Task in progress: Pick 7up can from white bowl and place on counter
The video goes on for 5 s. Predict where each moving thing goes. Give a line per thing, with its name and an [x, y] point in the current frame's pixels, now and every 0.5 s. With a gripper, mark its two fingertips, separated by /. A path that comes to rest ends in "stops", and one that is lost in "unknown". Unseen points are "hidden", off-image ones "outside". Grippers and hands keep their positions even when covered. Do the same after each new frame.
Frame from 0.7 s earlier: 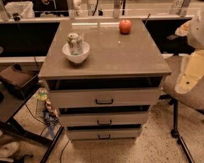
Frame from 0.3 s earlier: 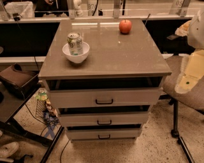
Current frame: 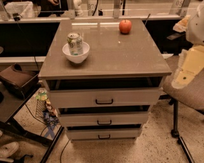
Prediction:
7up can: [75, 45] [75, 45] [75, 45] [75, 45] [75, 45] [75, 45] [75, 45] [75, 45] [75, 45] [73, 44] [70, 44]
robot gripper with yellow fingers: [177, 85]/[175, 29] [158, 65]/[166, 19] [142, 49]/[159, 13] [130, 39]/[156, 9] [129, 35]/[157, 5] [107, 40]/[135, 12] [86, 45]/[113, 19] [67, 48]/[94, 23] [57, 48]/[82, 26] [52, 48]/[72, 31] [54, 46]/[66, 34]

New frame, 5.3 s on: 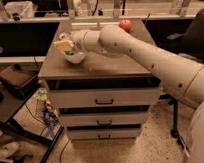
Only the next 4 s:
7up can: [69, 44] [68, 42] [75, 29] [88, 18] [100, 17] [104, 34] [105, 43] stops
robot gripper with yellow fingers: [55, 44]/[64, 35] [54, 39]/[63, 31] [62, 22]/[71, 15] [75, 8]/[84, 2] [90, 10]/[98, 4] [94, 28]/[104, 22] [96, 37]/[107, 32] stops

